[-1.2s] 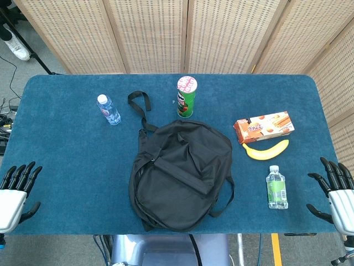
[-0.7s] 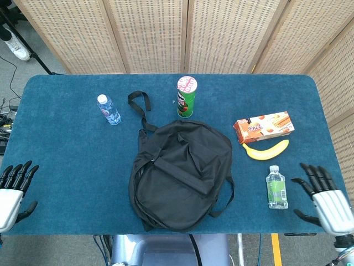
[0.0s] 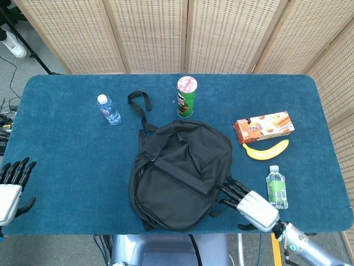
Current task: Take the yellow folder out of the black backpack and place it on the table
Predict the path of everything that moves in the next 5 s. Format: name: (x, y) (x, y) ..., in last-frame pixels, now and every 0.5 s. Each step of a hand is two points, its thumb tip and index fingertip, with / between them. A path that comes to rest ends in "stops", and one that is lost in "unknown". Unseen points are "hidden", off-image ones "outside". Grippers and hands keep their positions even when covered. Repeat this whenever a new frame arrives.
left robot hand: (35, 198)/(36, 162) (34, 198)/(35, 162) (33, 198)/(34, 162) (42, 197)/(45, 162) (56, 197)/(64, 163) (98, 199)/(114, 171) (131, 201)/(150, 176) (150, 203)/(171, 183) (161, 201)/(180, 183) (165, 198)/(184, 181) (170, 195)/(187, 180)
right robot hand: (238, 226)/(219, 202) (215, 226)/(197, 205) (201, 219)/(189, 204) (200, 201)/(193, 189) (204, 177)/(200, 165) (209, 166)/(206, 157) (209, 165)/(206, 156) (210, 163)/(208, 154) stops

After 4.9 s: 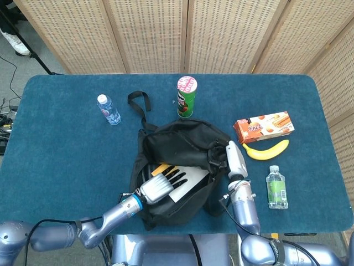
black backpack: (180, 171) (180, 171) (181, 170) (183, 169) (186, 168) (188, 168) stops
yellow folder: (180, 175) (181, 173) (180, 172) (179, 169) (175, 165) (158, 160) (127, 147) (92, 126) (79, 146) (78, 165) (78, 165)
left robot hand: (169, 196)/(187, 180) (174, 193)/(189, 180) (176, 190)/(188, 180) (175, 184)/(186, 177) (169, 178)/(178, 171) (146, 167)/(154, 160) (110, 144)/(118, 136) (80, 129)/(87, 122) (81, 154)/(93, 131) (65, 182)/(77, 144) (57, 177)/(66, 138)
right robot hand: (212, 162)/(210, 152) (213, 162)/(212, 152) (215, 160)/(214, 150) (219, 158)/(217, 148) (227, 154)/(226, 144) (235, 153)/(234, 142) (238, 154)/(237, 144) (238, 156)/(236, 146) (238, 158)/(237, 147) (235, 165)/(234, 155) (235, 181)/(229, 160)

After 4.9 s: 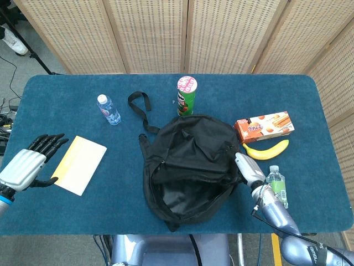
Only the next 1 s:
left robot hand: (58, 178)/(69, 139) (54, 174)/(56, 135) (38, 192)/(38, 156)
right robot hand: (232, 180)/(228, 161) (247, 185)/(235, 157) (292, 190)/(282, 159)

